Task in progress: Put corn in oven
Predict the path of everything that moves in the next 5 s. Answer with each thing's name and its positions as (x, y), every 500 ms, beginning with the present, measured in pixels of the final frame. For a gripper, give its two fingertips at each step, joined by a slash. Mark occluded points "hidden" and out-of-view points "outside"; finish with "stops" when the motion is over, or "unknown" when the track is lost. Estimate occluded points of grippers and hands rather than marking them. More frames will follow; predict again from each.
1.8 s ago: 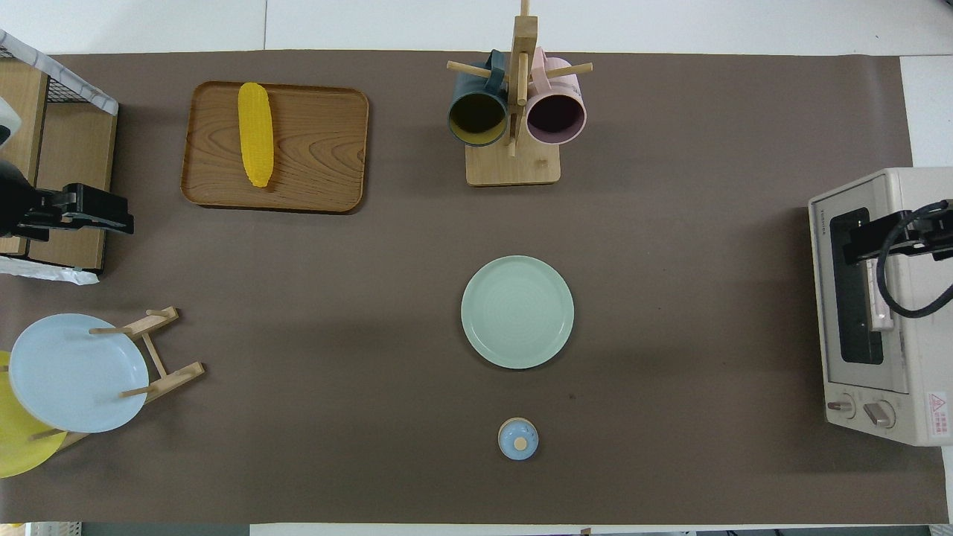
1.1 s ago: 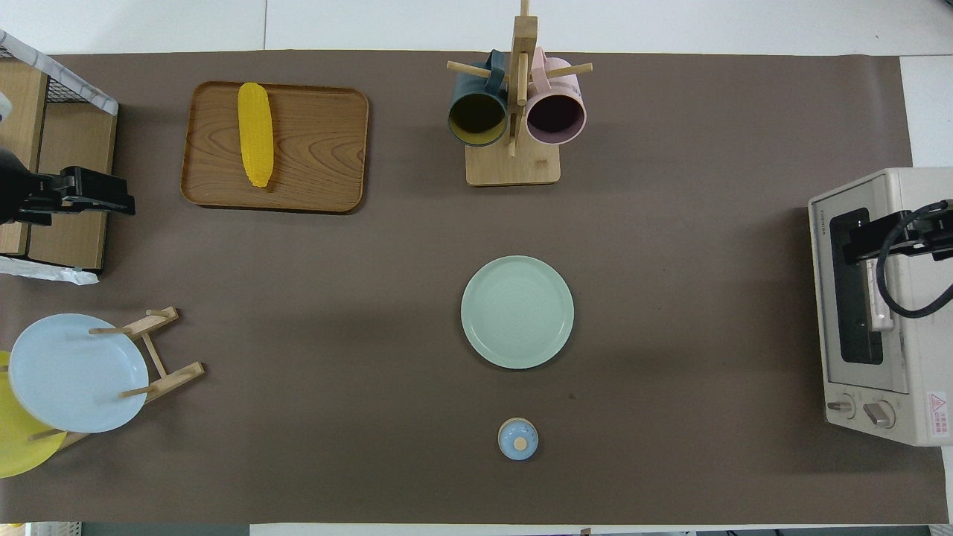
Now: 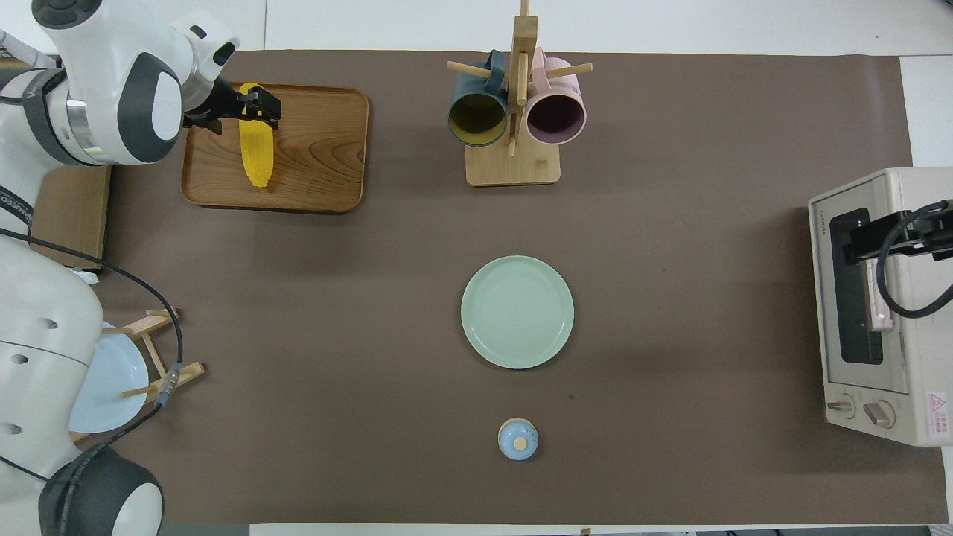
yellow corn cob: (256, 134) (256, 134) (249, 131) (262, 145) (376, 241) (481, 306) (505, 311) stops
toaster oven door: (859, 283) (859, 283) (859, 283) (859, 283) (859, 283) (859, 283) (859, 283) (859, 283) (859, 283) (859, 283) (829, 285)
robot's left gripper: (270, 120)/(218, 125) (277, 119)/(228, 123) (268, 121)/(239, 123) (264, 117)/(231, 124) (401, 224)/(365, 230) (501, 284)/(467, 287) (524, 291)/(492, 293) (531, 292)/(486, 295) (447, 241)/(387, 254) (230, 197)/(161, 208) (147, 232)/(70, 243)
robot's right gripper: (932, 249)/(850, 253) (932, 249)/(850, 253) (932, 249)/(850, 253) (932, 249)/(850, 253) (932, 249)/(850, 253) (929, 257)/(847, 262) (915, 254)/(866, 259) (876, 280)/(876, 280) (888, 291)/(888, 292) (884, 293)/(884, 293) (827, 291)/(827, 292)

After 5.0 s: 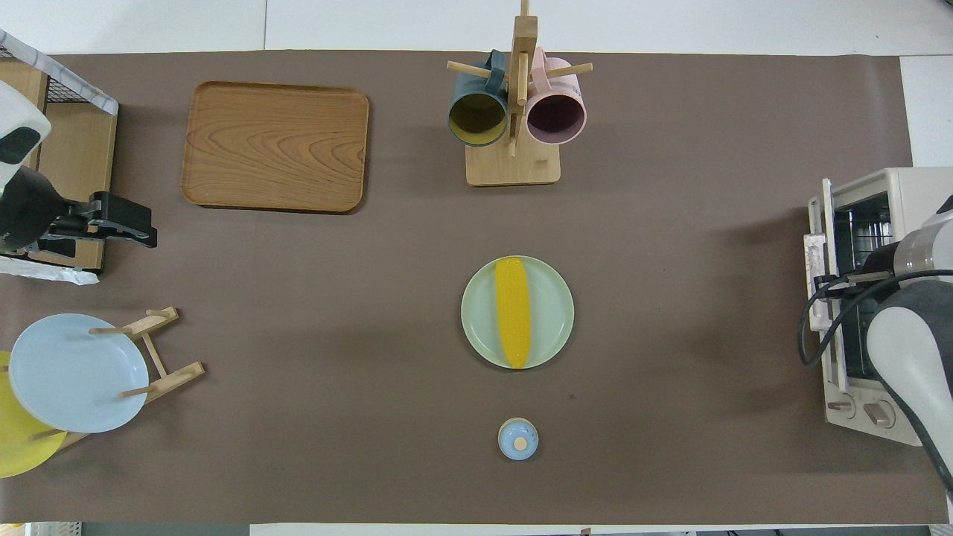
toaster oven door: (829, 284) (805, 287) (781, 290) (775, 291) stops
robot's left gripper: (147, 231)/(71, 242) (134, 220)/(58, 233) (126, 204)/(47, 216) (126, 228)/(45, 239) stops
robot's right gripper: (831, 292)/(830, 292) (759, 286)/(759, 286) (727, 279)/(727, 279) (705, 279)/(704, 279) (678, 250)/(652, 252) (731, 262)/(666, 268) (714, 254)/(650, 266) (584, 251)/(520, 265) (463, 259)/(408, 272) (476, 284)/(428, 297) (484, 306)/(453, 309)

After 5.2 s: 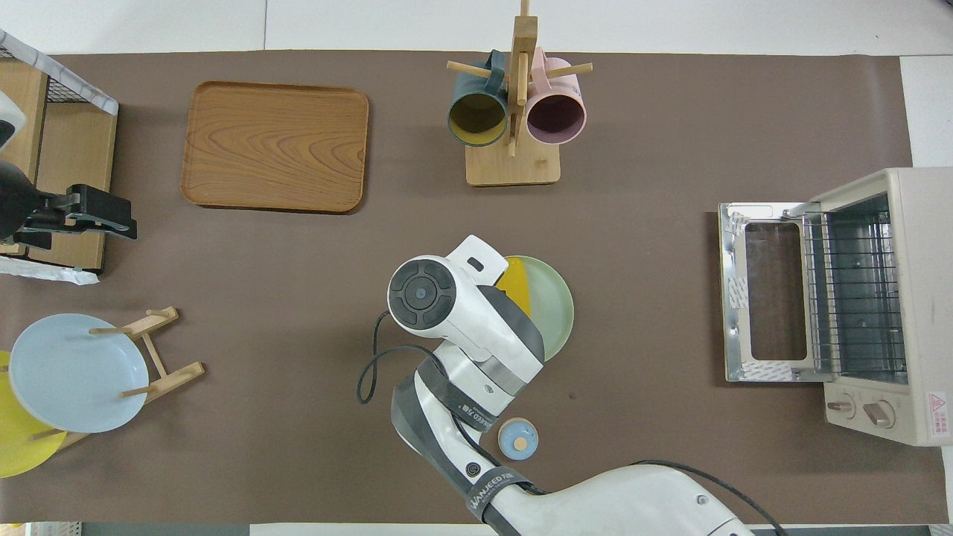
yellow corn cob: (512, 311) (530, 302) hidden hidden hidden (854, 277) (838, 280) hidden (861, 280) (861, 280) hidden
light green plate: (517, 311) (528, 303) hidden hidden hidden (858, 274) (847, 275) hidden (859, 277) stops
robot's right gripper: (486, 311)/(460, 314) (478, 308)/(477, 308) (569, 268)/(567, 268) (692, 277)/(691, 278) (801, 279)/(800, 279) (808, 291)/(807, 291) (811, 291)/(793, 296) (738, 287)/(729, 289) (702, 318)/(701, 318) (713, 318)/(713, 318) (723, 316)/(722, 316)

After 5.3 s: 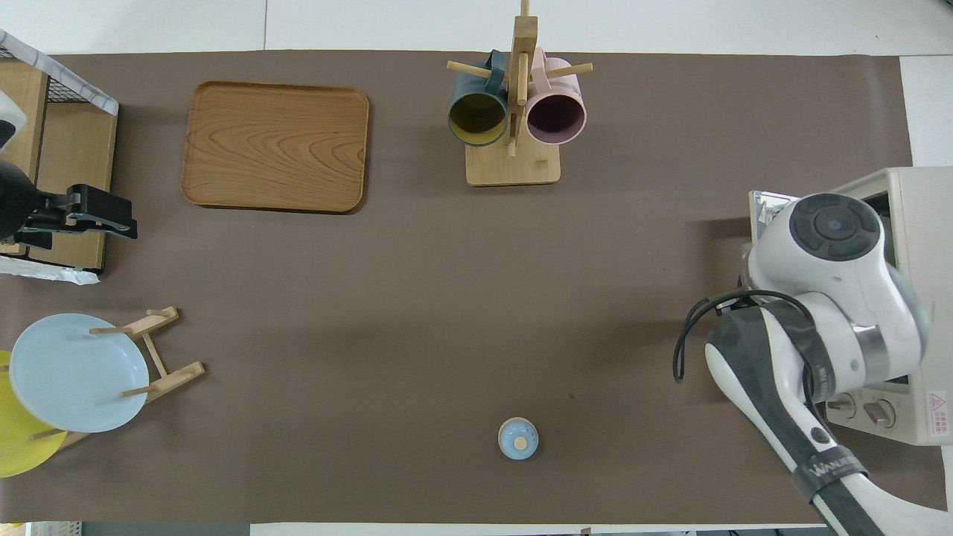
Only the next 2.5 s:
light green plate: (859, 277) (883, 277) stops
toaster oven door: (789, 287) (854, 283) stops
robot's right gripper: (778, 295)/(777, 295) (888, 293)/(887, 293) (926, 276)/(909, 282) (934, 263)/(856, 282) (908, 258)/(825, 281) (924, 255)/(838, 274)

